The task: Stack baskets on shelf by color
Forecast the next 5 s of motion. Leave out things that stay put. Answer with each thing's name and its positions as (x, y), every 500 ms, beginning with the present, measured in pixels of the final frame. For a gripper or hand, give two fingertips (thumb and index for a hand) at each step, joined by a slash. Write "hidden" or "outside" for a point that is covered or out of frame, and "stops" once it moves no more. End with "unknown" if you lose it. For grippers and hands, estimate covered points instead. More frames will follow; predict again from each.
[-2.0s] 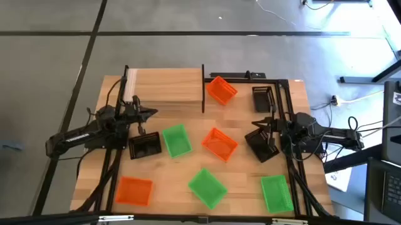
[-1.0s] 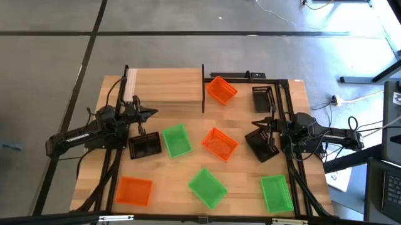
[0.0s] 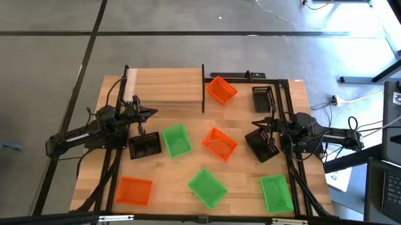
black plastic basket: (263, 99) (263, 99) (263, 99) (263, 99) (263, 99) (264, 99) (264, 99) (264, 99) (264, 98) (262, 93) (259, 87)
robot's left gripper: (158, 111)/(158, 111) (158, 111)/(158, 111) (158, 111)/(158, 111) (157, 109)/(157, 109) (156, 108)/(156, 108) (156, 110)/(156, 110) (154, 108)/(154, 108) (157, 102)/(157, 102) (166, 100)/(166, 100) (167, 103)/(167, 103) (167, 99)/(167, 99)
robot's right gripper: (252, 123)/(252, 123) (256, 118)/(256, 118) (263, 112)/(263, 112) (254, 102)/(254, 102) (261, 103)/(261, 103) (257, 104)/(258, 103) (255, 101)/(259, 100) (253, 102)/(257, 101) (253, 103)/(256, 102) (254, 105)/(255, 104) (258, 100)/(258, 100)

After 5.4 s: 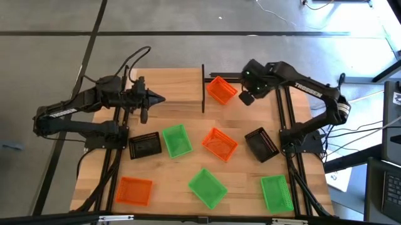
black plastic basket: (258, 83) (224, 79) (195, 77) (189, 80) (189, 80) (185, 78) (184, 80) (184, 81) stops
hand on the right: outside outside outside (208, 224)/(205, 220) (204, 223)/(200, 217) (202, 221)/(197, 216) (207, 222)/(202, 217) (226, 224)/(221, 222) outside outside outside
robot's left gripper: (165, 99)/(165, 99) (164, 95)/(164, 95) (156, 89)/(156, 89) (155, 89)/(155, 89) (155, 89)/(155, 89) (155, 89)/(155, 89) (155, 89)/(155, 89) (151, 82)/(151, 82) (161, 86)/(161, 86) (168, 90)/(168, 90) (178, 90)/(178, 90)
robot's right gripper: (248, 91)/(248, 91) (223, 79)/(223, 79) (201, 83)/(201, 83) (198, 84)/(198, 84) (199, 83)/(199, 83) (195, 79)/(193, 78) (197, 79)/(195, 77) (202, 63)/(201, 59) (217, 61)/(217, 61) (220, 73)/(220, 73) (221, 74)/(221, 74)

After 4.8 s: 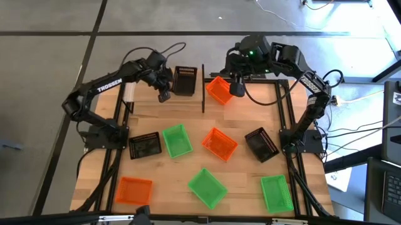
robot's left gripper: (173, 90)/(173, 90) (178, 88)/(178, 88) (180, 79)/(180, 79) (171, 86)/(171, 86) (166, 93)/(166, 93) (164, 105)/(164, 106) (164, 120)/(164, 123) (169, 128)/(169, 130) (168, 127)/(169, 130) (168, 130)/(168, 133) (171, 135)/(171, 135)
robot's right gripper: (221, 74)/(221, 74) (221, 74)/(221, 74) (221, 74)/(221, 74) (222, 75)/(222, 75) (244, 73)/(244, 73) (258, 71)/(258, 71) (263, 72)/(263, 72) stops

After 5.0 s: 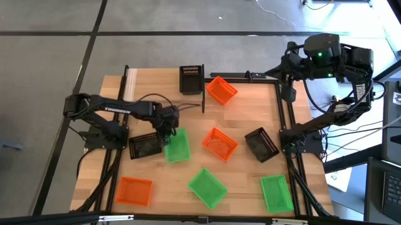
green plastic basket: (176, 145) (167, 134) (164, 90) (163, 76) stops
hand on the left: outside outside outside outside (115, 207)/(117, 191) (117, 206)/(120, 190) (120, 206)/(125, 191) outside outside outside outside
robot's left gripper: (171, 135)/(171, 135) (165, 118)/(165, 118) (156, 75)/(156, 75) (157, 63)/(157, 63) (158, 68)/(158, 68) (158, 68)/(158, 68) (161, 65)/(161, 67) (162, 58)/(162, 61) (153, 53)/(154, 56) (154, 73)/(155, 75) (149, 94)/(149, 97)
robot's right gripper: (265, 75)/(265, 75) (264, 74)/(264, 74) (263, 73)/(263, 73) (263, 72)/(263, 72) (263, 72)/(263, 72) (263, 72)/(263, 72) (263, 72)/(263, 72) (263, 72)/(263, 72) (263, 72)/(263, 72) (261, 78)/(261, 78) (255, 88)/(255, 87)

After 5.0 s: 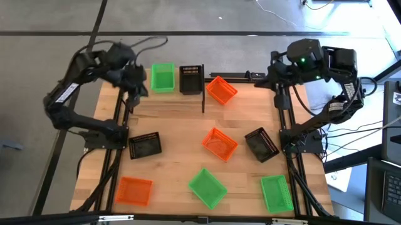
orange plastic basket: (133, 191) (133, 191) (133, 191) (133, 191) (133, 190) (133, 190) (135, 190) (140, 187) (145, 151) (151, 116) (141, 82)
robot's left gripper: (149, 94)/(149, 97) (139, 133)/(138, 136) (139, 167)/(139, 170) (138, 178)/(137, 181) (137, 177)/(137, 179) (138, 178)/(138, 181) (138, 178)/(138, 181) (140, 185)/(140, 185) (161, 168)/(161, 168) (154, 114)/(154, 114) (132, 81)/(132, 81)
robot's right gripper: (255, 88)/(255, 87) (253, 95)/(253, 95) (258, 114)/(258, 114) (258, 114)/(258, 114) (258, 114)/(258, 114) (258, 114)/(258, 114) (258, 114)/(258, 114) (257, 111)/(257, 111) (256, 109)/(256, 109) (254, 107)/(254, 107) (245, 88)/(245, 88)

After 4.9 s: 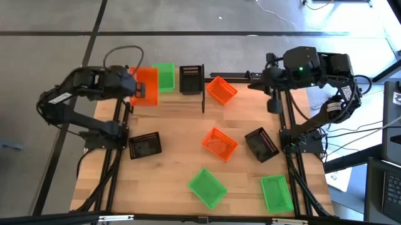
orange plastic basket: (144, 86) (135, 75) (134, 76) (137, 78) (139, 77) (139, 77) (138, 78) (138, 81) stops
robot's left gripper: (136, 87)/(136, 87) (124, 74)/(124, 74) (124, 76)/(124, 76) (126, 78)/(126, 78) (130, 77)/(130, 77) (128, 77)/(128, 77) (129, 78)/(129, 78) (129, 83)/(129, 83) (128, 83)/(130, 84) (133, 73)/(136, 74) (163, 79)/(165, 80)
robot's right gripper: (248, 88)/(248, 88) (234, 89)/(234, 89) (233, 78)/(233, 78) (233, 78)/(233, 78) (233, 78)/(233, 78) (233, 78)/(233, 78) (232, 80)/(232, 80) (231, 84)/(231, 84) stops

